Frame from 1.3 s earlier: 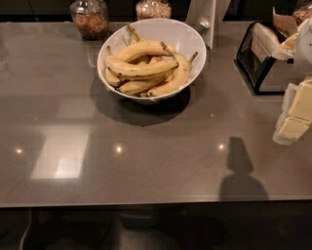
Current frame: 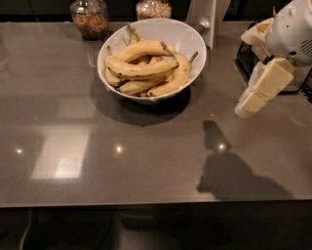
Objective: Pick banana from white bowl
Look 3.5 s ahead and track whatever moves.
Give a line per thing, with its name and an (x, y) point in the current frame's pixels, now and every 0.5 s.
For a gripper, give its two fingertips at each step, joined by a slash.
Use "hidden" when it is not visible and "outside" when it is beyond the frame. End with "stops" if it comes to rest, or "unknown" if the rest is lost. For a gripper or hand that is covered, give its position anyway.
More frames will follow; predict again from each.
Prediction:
robot gripper: (239, 114)/(242, 39) (210, 97)/(214, 29) (180, 88)/(184, 24) (158, 88)/(163, 26) (145, 91)/(149, 32) (141, 93)/(144, 44) (140, 88)/(142, 56) (143, 82)/(144, 62)

